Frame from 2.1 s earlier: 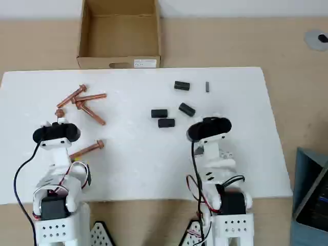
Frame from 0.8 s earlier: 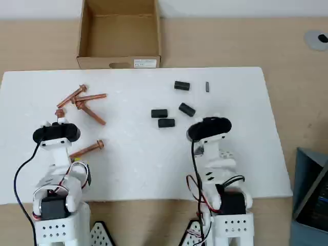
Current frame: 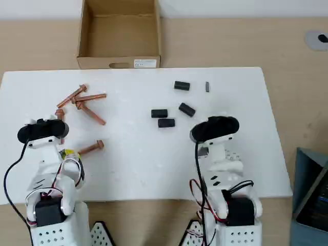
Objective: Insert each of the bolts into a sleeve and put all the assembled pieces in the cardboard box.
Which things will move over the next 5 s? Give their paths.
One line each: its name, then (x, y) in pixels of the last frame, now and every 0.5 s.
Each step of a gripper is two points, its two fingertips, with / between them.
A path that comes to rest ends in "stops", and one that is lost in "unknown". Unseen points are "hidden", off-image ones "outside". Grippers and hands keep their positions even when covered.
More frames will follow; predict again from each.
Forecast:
left gripper: (63, 151)/(68, 150) (61, 151)/(66, 150) (59, 143)/(65, 142) (55, 138)/(63, 138) (52, 142)/(63, 141) (53, 133)/(72, 130) (53, 131)/(73, 128) (53, 131)/(74, 128) (53, 133)/(74, 129) (55, 141)/(75, 134) (49, 129)/(67, 118)
right gripper: (203, 145)/(209, 144) (205, 144)/(210, 143) (214, 126)/(219, 125) (214, 105)/(222, 103) (201, 106)/(211, 100) (187, 109)/(199, 98) (184, 112)/(194, 100) (184, 114)/(192, 103) (185, 111)/(191, 103) (188, 99)/(194, 91) (211, 96)/(219, 90)

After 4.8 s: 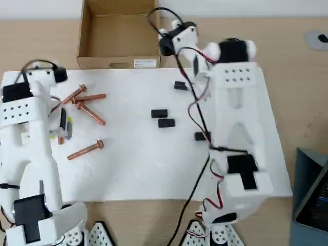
copper bolt: (60, 127) (60, 127) (60, 127) (60, 127) (61, 127) (61, 129) (59, 122) (67, 132) (73, 130) (101, 133) (118, 122)
black sleeve: hidden hidden hidden hidden hidden hidden hidden hidden hidden (167, 136) (149, 149)
left gripper: (51, 133)/(70, 123) (46, 123)/(63, 112) (45, 119)/(60, 108) (49, 121)/(64, 109) (53, 121)/(65, 113) (57, 121)/(65, 119) (54, 113)/(62, 111) (59, 121)/(67, 120) (64, 124)/(72, 120) (93, 128)/(101, 124) (109, 117)/(118, 112)
right gripper: (200, 90)/(208, 83) (227, 104)/(236, 100) (228, 108)/(237, 105) (228, 108)/(237, 105) (229, 109)/(239, 106) (233, 113)/(242, 110) (239, 127)/(249, 125) (234, 137)/(244, 136) (209, 127)/(220, 124) (163, 140)/(173, 133) (146, 154)/(155, 146)

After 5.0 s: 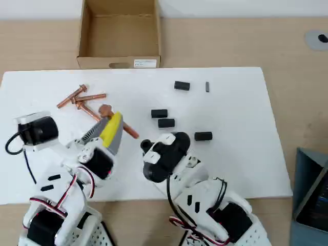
copper bolt: (118, 122) (130, 128) (133, 130) (139, 137) (145, 148) (150, 152) (151, 153) (164, 143) hidden hidden hidden
left gripper: (109, 117)/(118, 112) (120, 122)/(130, 118) (124, 125)/(134, 122) (129, 131)/(139, 128) (134, 142)/(145, 140) (134, 145)/(148, 153) (118, 137)/(134, 140) (83, 132)/(90, 132) (75, 154)/(81, 152) stops
right gripper: (146, 154)/(155, 146) (145, 155)/(154, 146) (145, 155)/(154, 146) (144, 154)/(153, 145) (143, 155)/(152, 146) (144, 155)/(153, 146) (145, 155)/(154, 146) (159, 144)/(168, 137) (162, 110)/(173, 105) (157, 62)/(167, 57) (150, 59)/(159, 54)

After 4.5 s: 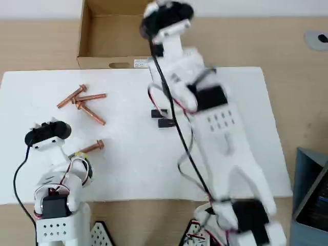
right gripper: (157, 62)/(167, 57) (150, 59)/(159, 54) (143, 55)/(152, 50) (138, 53)/(146, 47) (139, 56)/(150, 47) (140, 59)/(154, 48) (147, 72)/(160, 60) (157, 100)/(165, 85) (164, 125)/(167, 107) (165, 129)/(167, 112) (165, 129)/(167, 114)

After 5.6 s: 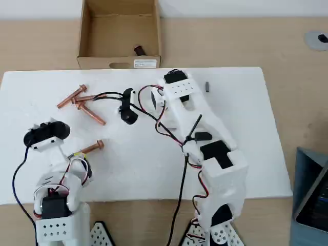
copper bolt: (86, 150) (86, 150) (86, 150) (86, 150) (86, 150) (86, 150) (86, 150) (86, 150) (89, 151) (89, 132) hidden
left gripper: (74, 154)/(80, 152) (74, 154)/(80, 152) (74, 153)/(80, 152) (68, 147)/(74, 146) (64, 142)/(74, 142) (71, 144)/(83, 146) (80, 142)/(92, 147) (89, 138)/(101, 147) (94, 143)/(99, 149) (95, 124)/(101, 128) (86, 126)/(94, 127)
right gripper: (165, 127)/(166, 117) (166, 121)/(168, 112) (183, 118)/(188, 110) (211, 127)/(220, 121) (217, 141)/(227, 136) (218, 148)/(227, 143) (218, 149)/(227, 144) (218, 149)/(227, 144) (218, 149)/(227, 144) (221, 145)/(231, 140) (225, 142)/(236, 138)

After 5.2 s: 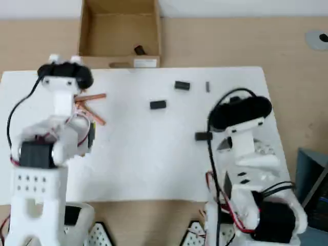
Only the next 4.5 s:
copper bolt: hidden (88, 125) (98, 126) (106, 125) (109, 122) (118, 128) (127, 133) (136, 138) (139, 141) (140, 143)
left gripper: (82, 127)/(91, 126) (81, 118)/(90, 115) (88, 119)/(97, 114) (94, 119)/(103, 113) (96, 117)/(104, 111) (105, 121)/(114, 116) (114, 126)/(123, 121) (123, 130)/(132, 127) (118, 130)/(134, 129) (110, 129)/(134, 130)
right gripper: (227, 140)/(238, 137) (201, 116)/(212, 112) (160, 130)/(170, 123) (138, 144)/(147, 135) (133, 147)/(141, 138) stops

